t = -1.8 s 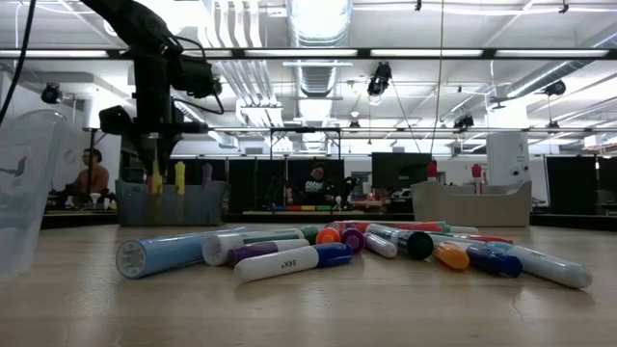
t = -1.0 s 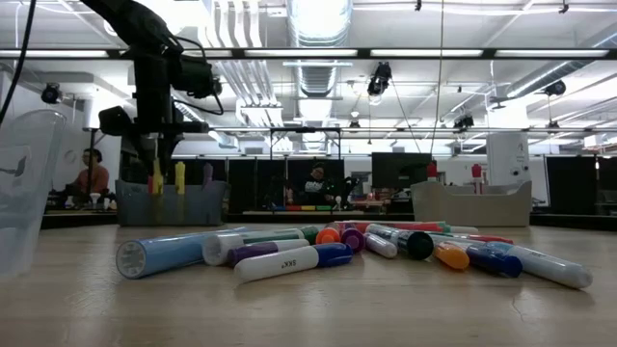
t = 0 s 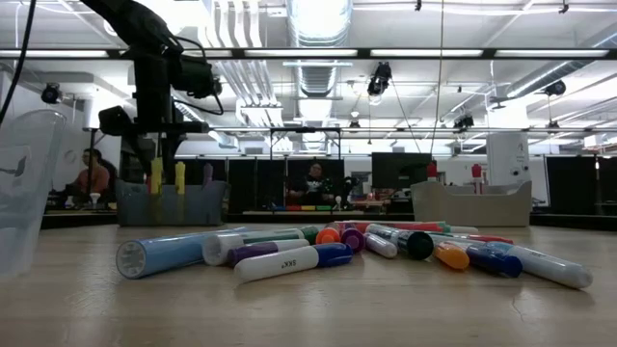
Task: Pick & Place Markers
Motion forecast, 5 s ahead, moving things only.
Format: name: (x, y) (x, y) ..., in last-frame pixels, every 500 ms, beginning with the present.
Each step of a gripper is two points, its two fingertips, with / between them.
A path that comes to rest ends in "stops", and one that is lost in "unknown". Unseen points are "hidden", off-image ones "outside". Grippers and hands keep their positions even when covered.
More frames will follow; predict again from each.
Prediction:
robot's left gripper: (148, 172)/(164, 172) (146, 157)/(162, 158) (163, 104)/(177, 103) (197, 76)/(210, 68) (261, 42)/(269, 26) (275, 40)/(281, 22) (254, 91)/(265, 71) (252, 64)/(263, 33) (245, 109)/(259, 79) (229, 160)/(248, 134) (217, 182)/(233, 167)

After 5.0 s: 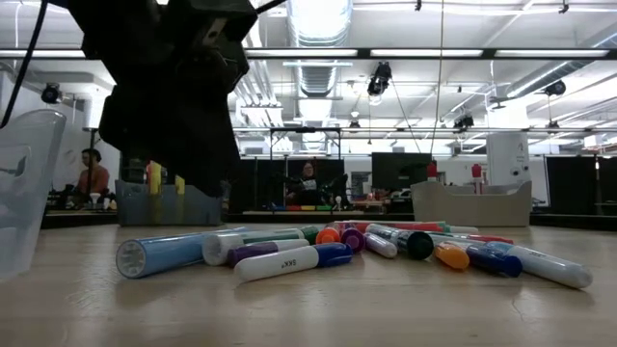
light blue highlighter: (179, 251) (179, 251) (179, 251) (179, 251) (179, 251) (179, 251) (179, 251) (179, 251) (179, 251) (145, 245) (190, 209)
robot's left gripper: (217, 182)/(233, 167) (240, 167)/(257, 150) (250, 160)/(265, 147) (264, 147)/(277, 142) (225, 177)/(241, 162) (199, 182)/(217, 163) (201, 180)/(219, 162) (222, 197)/(241, 183) (211, 232)/(230, 221) (194, 238)/(204, 234) (230, 200)/(236, 198)

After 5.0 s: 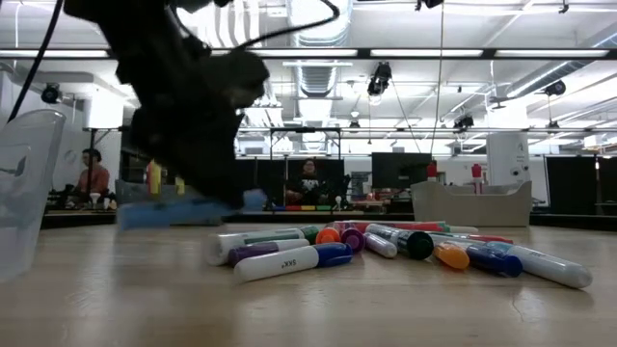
robot's left gripper: (230, 200)/(236, 198) (256, 71)/(261, 66) outside outside outside outside outside outside outside outside outside
robot's right gripper: outside outside/(358, 9) outside outside outside outside outside outside outside outside outside

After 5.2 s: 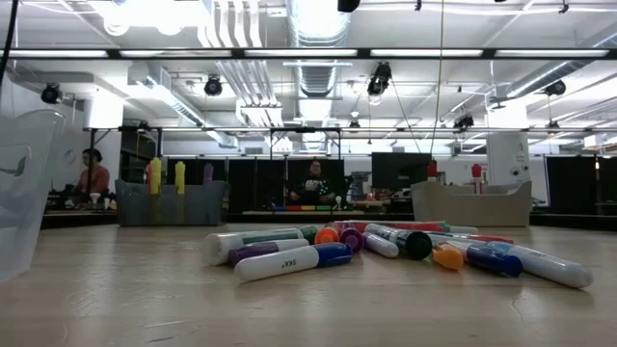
robot's left gripper: outside outside outside outside outside outside outside outside outside (260, 4)/outside (274, 12)/outside
robot's right gripper: outside outside (289, 24)/(290, 33) (325, 56)/(325, 63) (325, 48)/(324, 55) (327, 51)/(327, 58) stops

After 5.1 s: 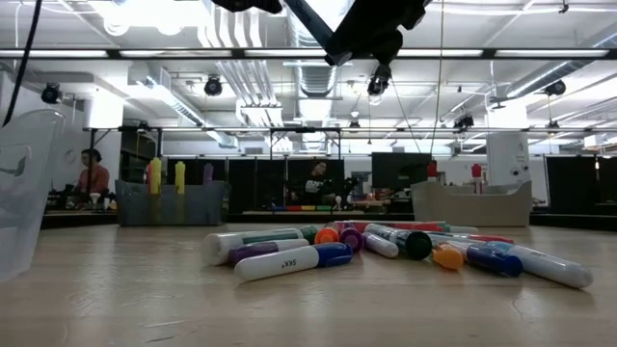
light blue highlighter: (301, 10) (300, 10) (300, 10) (300, 10) (300, 10) (300, 10) (299, 10) (287, 24) (258, 60) (229, 98) (211, 117)
robot's left gripper: (274, 13)/outside (276, 11)/outside (275, 4)/outside outside outside outside outside (272, 0)/outside (242, 32)/(242, 22) (220, 70)/(222, 65) (203, 96)/(207, 94)
robot's right gripper: (329, 54)/(329, 61) (327, 53)/(327, 60) (327, 53)/(327, 60) (327, 53)/(327, 60) (327, 53)/(327, 60) (326, 51)/(325, 58) (326, 50)/(325, 59) (325, 43)/(325, 63) (333, 43)/(332, 67) (334, 46)/(333, 69) (335, 41)/(333, 66)

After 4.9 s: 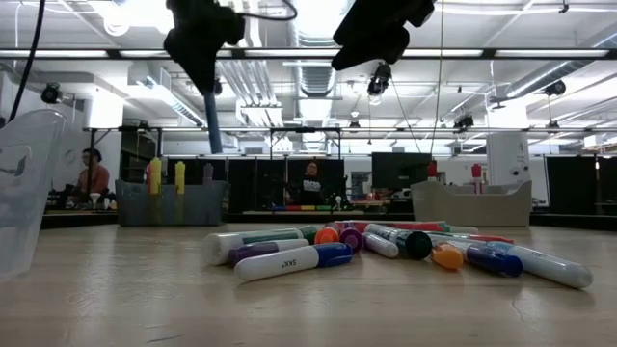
light blue highlighter: (211, 115) (205, 122) (197, 123) (191, 129) (192, 142) (194, 154) (193, 165) (192, 175) (192, 185) (192, 194) (192, 197)
robot's left gripper: (204, 92)/(207, 90) (197, 106)/(201, 104) (192, 107)/(196, 105) (178, 117)/(184, 117) (184, 127)/(189, 126) (187, 139)/(193, 138) (185, 145)/(191, 145) (186, 155)/(192, 155) (186, 161)/(193, 161) (185, 169)/(191, 169) (187, 169)/(193, 169)
robot's right gripper: (337, 44)/(335, 68) (332, 38)/(330, 63) (332, 39)/(331, 64) (333, 39)/(330, 63) (333, 41)/(331, 65) (337, 50)/(334, 72) (339, 52)/(336, 75) (339, 54)/(337, 76) (340, 55)/(337, 77) (342, 61)/(339, 83) (341, 61)/(338, 82)

